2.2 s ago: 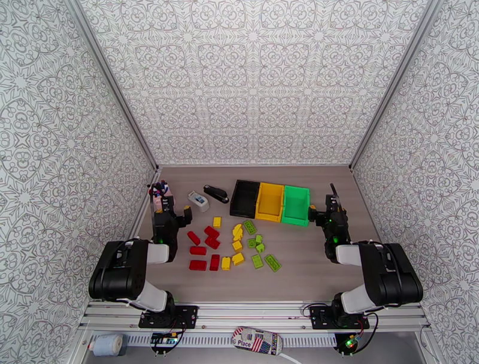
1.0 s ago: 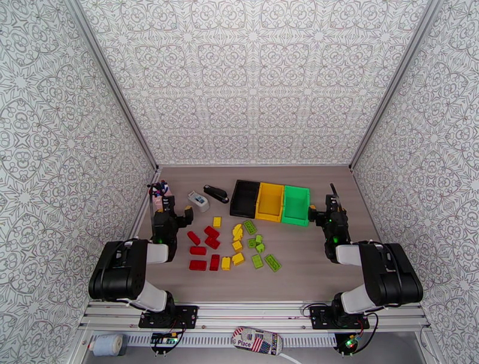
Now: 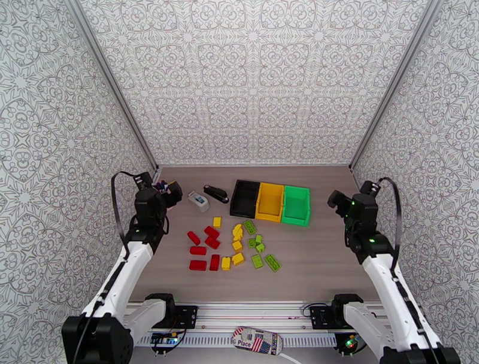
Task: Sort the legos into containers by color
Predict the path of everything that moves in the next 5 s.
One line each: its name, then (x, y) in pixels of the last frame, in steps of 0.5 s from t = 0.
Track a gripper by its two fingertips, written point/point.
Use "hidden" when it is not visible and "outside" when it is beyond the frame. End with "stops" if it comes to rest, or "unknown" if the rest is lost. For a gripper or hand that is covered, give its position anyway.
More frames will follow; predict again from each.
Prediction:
long green lego brick: (272, 263) (272, 263) (272, 263) (272, 263) (279, 251) (294, 222) (301, 202) (294, 207) hidden (291, 210) (291, 210)
left gripper: (147, 190)/(172, 184) (183, 222)/(201, 206) (205, 249)/(218, 227) (203, 252)/(216, 230) (211, 242)/(224, 222) (232, 214)/(247, 197) (248, 201)/(261, 185) (237, 202)/(251, 187) (220, 215)/(235, 198) (203, 240)/(218, 219) (197, 256)/(212, 234)
right gripper: (335, 196)/(361, 201) (301, 226)/(322, 233) (267, 264)/(284, 262) (267, 264)/(280, 262) (273, 251)/(285, 250) (289, 219)/(300, 221) (296, 200)/(307, 203) (294, 196)/(309, 202) (271, 218)/(287, 222) (253, 248)/(270, 248) (251, 263)/(265, 261)

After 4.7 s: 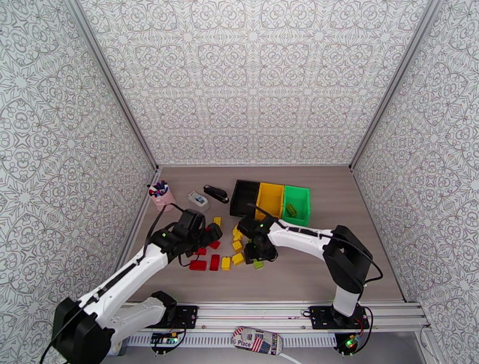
medium green lego brick: (257, 261) (257, 262) (263, 252) (275, 239) (288, 225) (298, 214) hidden (298, 214) (298, 214) hidden hidden
small green lego brick: hidden hidden hidden hidden hidden (260, 244) (260, 244) (260, 244) (260, 245) (268, 239) (278, 231)
left gripper: (196, 252)/(212, 229) (198, 259)/(213, 237) (206, 249)/(221, 229) (221, 236)/(235, 218) (237, 223)/(252, 205) (243, 215)/(258, 199) (211, 232)/(226, 214) (200, 240)/(213, 219) (201, 252)/(214, 230) (211, 248)/(225, 227) (223, 239)/(238, 220)
right gripper: (249, 261)/(266, 259) (251, 264)/(263, 262) (257, 253)/(269, 252) (269, 235)/(282, 237) (283, 216)/(297, 220) (288, 206)/(304, 212) (260, 232)/(276, 234) (255, 241)/(270, 241) (256, 246)/(267, 244) (264, 240)/(274, 239) (273, 232)/(284, 231)

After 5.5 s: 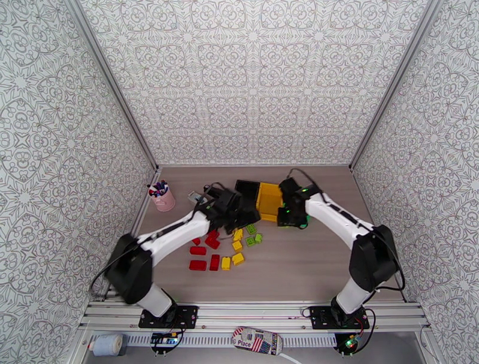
small green lego brick: (288, 224) (304, 206) (300, 204) hidden hidden hidden (300, 203) hidden hidden (301, 204) (301, 204)
small green lego brick: (258, 238) (258, 238) (258, 238) (258, 238) (258, 238) (259, 238) (264, 237) (283, 228) (294, 216) (295, 205) (296, 204)
left gripper: (234, 230)/(251, 213) (263, 203)/(276, 185) (250, 207)/(264, 189) (219, 224)/(237, 206) (210, 240)/(225, 222) (206, 246)/(220, 227) (210, 245)/(225, 225) (231, 235)/(247, 218) (253, 219)/(269, 202) (259, 207)/(274, 190) (231, 219)/(247, 202)
right gripper: (283, 223)/(293, 224) (299, 203)/(309, 207) (297, 194)/(311, 201) (275, 207)/(291, 212) (255, 223)/(271, 227) (253, 231)/(268, 233) (259, 236)/(270, 237) (278, 226)/(289, 229) (292, 210)/(303, 214) (295, 195)/(307, 202) (278, 207)/(292, 212)

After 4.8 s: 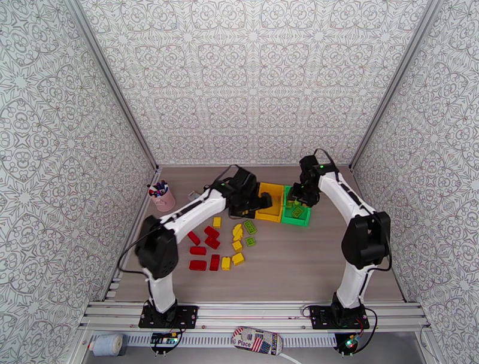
square green lego brick: (251, 241) (251, 241) (251, 241) (251, 241) (251, 241) (262, 236) (276, 227) (296, 211) (294, 203) hidden hidden
left gripper: (245, 213)/(262, 196) (209, 229)/(225, 210) (201, 249)/(215, 227) (198, 253)/(213, 231) (198, 254)/(213, 231) (213, 244)/(229, 224) (235, 229)/(251, 211) (266, 205)/(278, 187) (247, 205)/(260, 187) (219, 218)/(234, 198) (207, 231)/(222, 209)
right gripper: (293, 198)/(306, 205) (255, 219)/(271, 222) (244, 236)/(260, 235) (243, 240)/(258, 238) (245, 240)/(257, 239) (256, 235)/(267, 235) (271, 225)/(282, 226) (293, 208)/(303, 212) (295, 195)/(308, 202) (277, 203)/(293, 209) (262, 214)/(277, 217)

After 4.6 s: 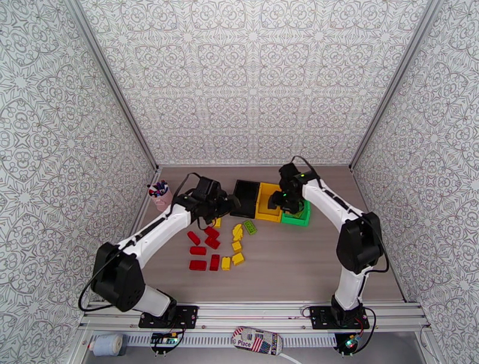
long green lego brick: (250, 227) (250, 227) (250, 227) (251, 227) (251, 228) (262, 231) (282, 228) (290, 220) (295, 212) (298, 210) hidden
left gripper: (213, 221)/(228, 200) (206, 233)/(220, 211) (198, 246)/(213, 222) (198, 247)/(213, 223) (198, 248)/(213, 224) (211, 238)/(226, 218) (244, 221)/(258, 202) (253, 212)/(266, 193) (255, 204)/(268, 186) (240, 212)/(255, 196) (226, 230)/(241, 215)
right gripper: (272, 205)/(289, 210) (259, 216)/(274, 218) (245, 228)/(259, 226) (246, 228)/(258, 227) (246, 229)/(258, 227) (256, 232)/(268, 231) (276, 227)/(288, 230) (284, 218)/(296, 222) (290, 209)/(301, 214) (291, 201)/(304, 207) (277, 213)/(292, 219)

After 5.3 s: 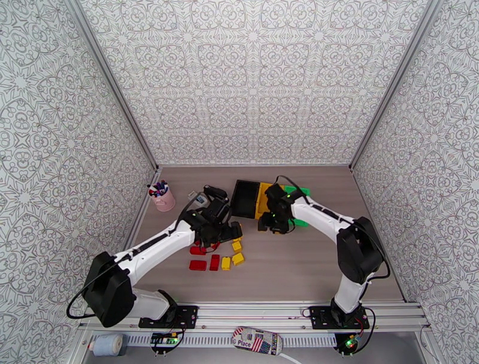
small yellow lego brick: (237, 246) (237, 247) (237, 248) (237, 247) (233, 221) (239, 197) stops
left gripper: (220, 243)/(234, 228) (225, 245)/(238, 236) (230, 247)/(241, 243) (232, 247)/(242, 246) (228, 222)/(238, 219) (231, 195)/(243, 189) (221, 214)/(236, 207) (218, 231)/(234, 224) (225, 245)/(239, 240) (231, 259)/(244, 256) (234, 261)/(244, 258)
right gripper: (262, 228)/(278, 232) (265, 234)/(282, 238) (269, 241)/(286, 245) (270, 243)/(287, 247) (258, 230)/(275, 236) (257, 222)/(273, 230) (260, 227)/(277, 235) (264, 234)/(281, 243) (270, 245)/(287, 254) (276, 256)/(293, 266) (278, 259)/(296, 269)

